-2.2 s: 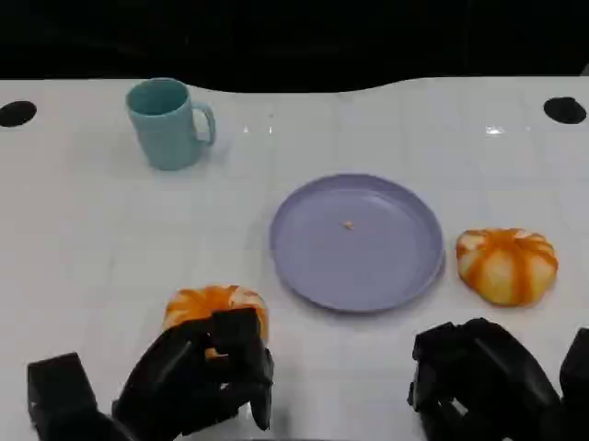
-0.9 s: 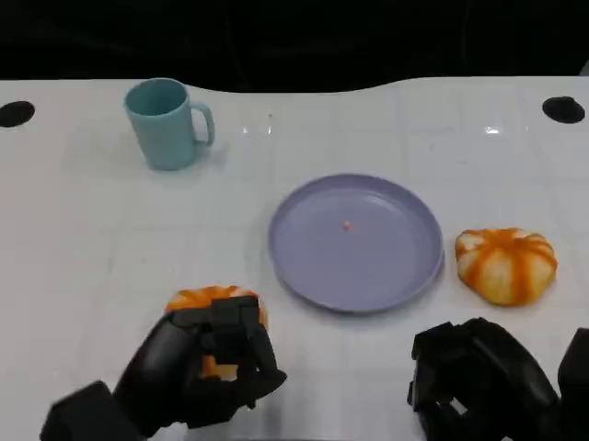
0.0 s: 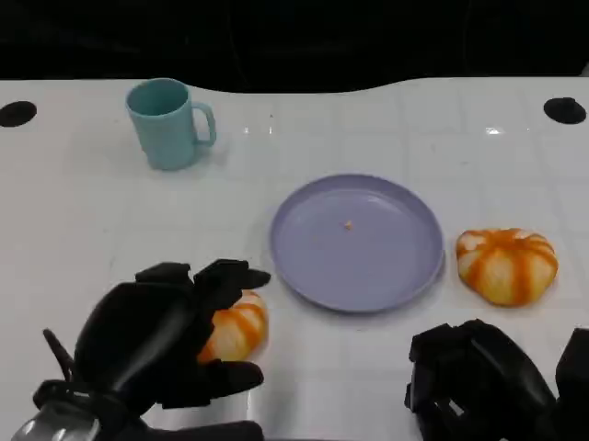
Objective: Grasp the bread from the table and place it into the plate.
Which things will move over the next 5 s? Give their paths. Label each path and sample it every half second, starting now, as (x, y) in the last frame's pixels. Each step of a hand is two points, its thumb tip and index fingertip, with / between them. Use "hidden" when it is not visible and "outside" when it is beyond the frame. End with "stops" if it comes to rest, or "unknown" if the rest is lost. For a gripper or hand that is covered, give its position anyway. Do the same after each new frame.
orange-striped bread roll: (215, 327) (215, 327) (215, 327) (215, 327) (215, 327) (216, 327) (215, 323) (210, 312) (207, 304) (203, 287) (200, 266)
hand on the left: (260, 375)/(268, 277) (233, 368)/(251, 258) (224, 378)/(257, 272) (224, 379)/(258, 286) (224, 373)/(253, 291) (220, 367)/(245, 293) (219, 359)/(242, 295) (223, 347)/(243, 288) (231, 337)/(242, 284) (232, 322)/(240, 271) (227, 304)/(237, 253)

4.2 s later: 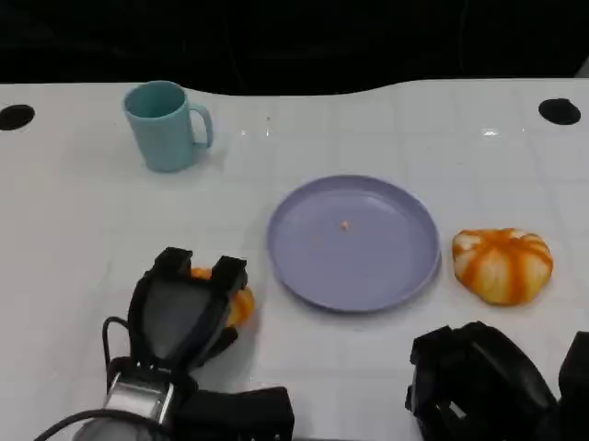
orange-striped bread roll: (205, 300) (202, 279) (199, 257) (217, 216) (274, 199) (328, 204) (337, 222) (336, 244) (340, 255) stops
hand on the left: (235, 333)/(242, 282) (230, 315)/(239, 264) (225, 297)/(235, 245) (240, 259)/(253, 205) (295, 240)/(311, 187) (346, 242)/(365, 191) (345, 261)/(375, 200) (338, 272)/(373, 193) (347, 272)/(371, 190) (340, 286)/(347, 232) (311, 316)/(310, 302)

